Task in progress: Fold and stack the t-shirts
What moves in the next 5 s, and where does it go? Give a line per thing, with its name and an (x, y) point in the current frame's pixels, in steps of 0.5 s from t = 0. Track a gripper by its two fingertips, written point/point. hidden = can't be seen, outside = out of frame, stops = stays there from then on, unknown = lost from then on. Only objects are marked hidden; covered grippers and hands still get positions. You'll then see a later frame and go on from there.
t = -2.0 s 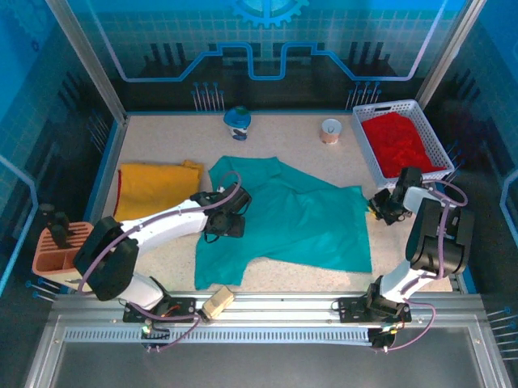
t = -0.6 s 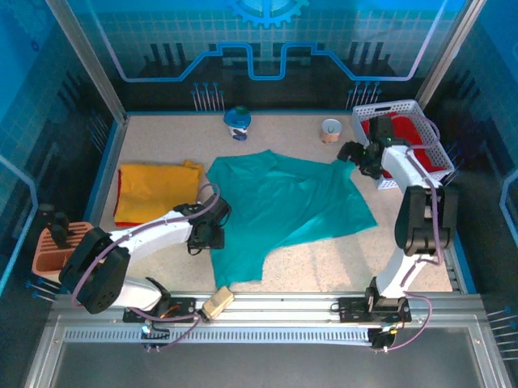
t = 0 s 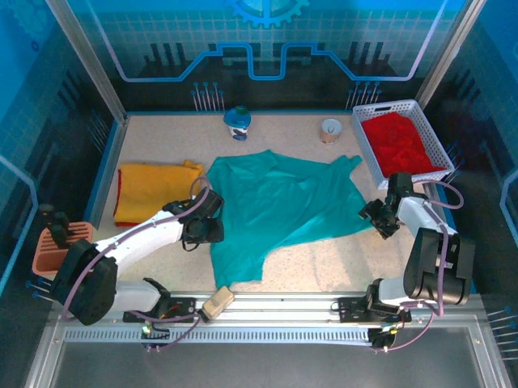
teal t-shirt: (278, 208) (278, 208) (279, 208) (286, 214) (287, 217) (287, 217) (287, 217) (287, 217) (287, 217) (282, 211) (278, 205)
robot's left gripper: (201, 236)/(217, 235) (202, 239)/(220, 237) (205, 242)/(223, 240) (207, 240)/(226, 237) (212, 223)/(230, 220) (238, 191)/(251, 190) (252, 182)/(263, 182) (250, 188)/(260, 189) (253, 185)/(257, 186) (242, 147)/(242, 147) (213, 122)/(221, 121)
robot's right gripper: (364, 217)/(376, 230) (369, 226)/(370, 226) (375, 217)/(376, 218) (382, 251)/(383, 251) (375, 249)/(387, 267) (364, 220)/(384, 244) (359, 210)/(378, 232) (354, 207)/(374, 228) (351, 206)/(371, 226) stops

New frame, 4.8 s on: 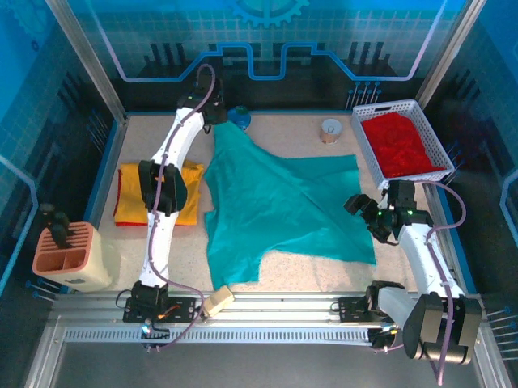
robot's left gripper: (215, 119)/(217, 118) (211, 136)/(226, 134) (206, 180)/(223, 176) (203, 239)/(219, 234) (203, 279)/(215, 274) (206, 287)/(217, 282) (206, 287)/(216, 283) (212, 283)/(215, 282) (222, 274)/(223, 274) (226, 261)/(226, 261) (218, 242)/(219, 242)
robot's right gripper: (348, 208)/(368, 227) (348, 210)/(368, 228) (346, 212)/(365, 229) (345, 218)/(365, 235) (345, 219)/(365, 236) (353, 223)/(373, 242) (358, 237)/(375, 254) (360, 242)/(377, 259) (360, 247)/(374, 260) (366, 245)/(366, 246) (363, 227)/(363, 227)

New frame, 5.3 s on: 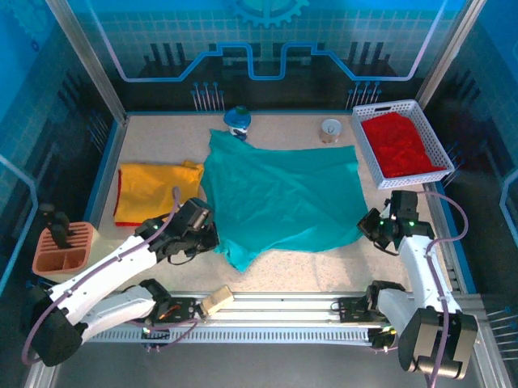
teal t-shirt: (277, 199) (277, 199) (277, 200) (278, 200) (278, 200) (278, 200) (277, 196) (279, 179) (286, 170) (282, 202) (278, 228)
robot's left gripper: (215, 241)/(215, 241) (214, 242)/(214, 242) (215, 245)/(215, 245) (216, 245)/(216, 245) (216, 245)/(217, 245) (216, 245)/(217, 245) (215, 245)/(216, 245) (210, 198)/(210, 198) (178, 136)/(179, 136) (130, 141)/(130, 141) (203, 140)/(203, 140)
robot's right gripper: (360, 226)/(360, 226) (360, 228)/(360, 228) (352, 226)/(362, 236) (360, 225)/(370, 234) (357, 230)/(365, 238) (357, 231)/(361, 236) (360, 228)/(360, 228) (375, 175)/(375, 175) (395, 142)/(395, 142) (421, 151)/(422, 152) (374, 180)/(374, 180)

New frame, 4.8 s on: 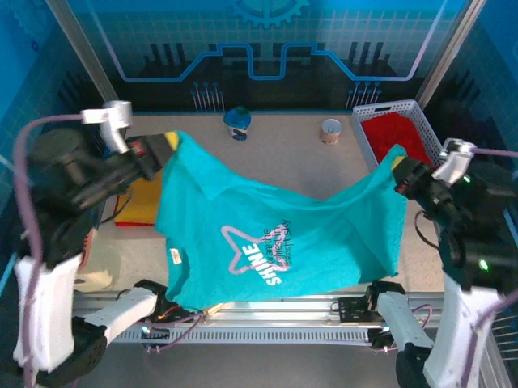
teal t-shirt: (276, 231) (280, 224) (281, 218) (281, 220) (282, 225) stops
robot's left gripper: (176, 134)/(176, 134) (216, 144)/(216, 144) (221, 141)/(221, 141) (213, 163)/(213, 162) (211, 187)/(211, 187) (209, 198)/(209, 198) (206, 209)/(206, 209) stops
robot's right gripper: (398, 159)/(398, 160) (359, 185)/(360, 185) (364, 165)/(364, 165) (360, 183)/(360, 183) (360, 198)/(360, 199) (360, 204)/(361, 205) (359, 206)/(366, 212) (362, 200)/(373, 210) (344, 191)/(355, 199) (354, 204)/(366, 216) (355, 202)/(368, 214)

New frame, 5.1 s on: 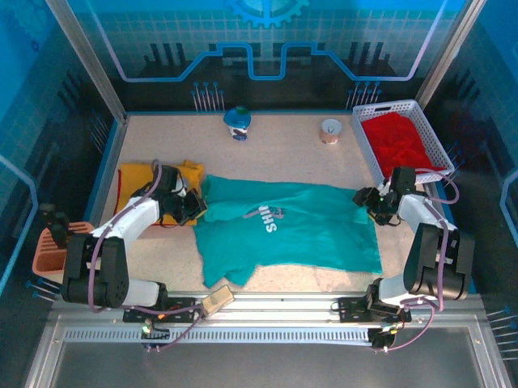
robot's left gripper: (205, 210)/(205, 210) (205, 208)/(205, 208) (210, 194)/(210, 194) (210, 190)/(210, 190) (209, 201)/(218, 194) (223, 217)/(231, 211) (228, 212)/(233, 208) (228, 209)/(232, 206) (231, 202)/(231, 202) (228, 200)/(228, 200) (230, 215)/(240, 212)

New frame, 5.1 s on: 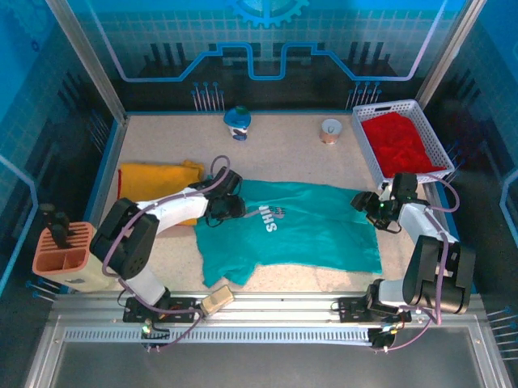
robot's left gripper: (229, 213)/(240, 211) (228, 210)/(239, 210) (234, 206)/(235, 206) (232, 206)/(232, 206) (232, 221)/(239, 222) (206, 218)/(218, 217) (202, 218)/(214, 216) (207, 214)/(218, 212) (205, 219)/(213, 218) (208, 221)/(212, 221) (207, 218)/(208, 217)

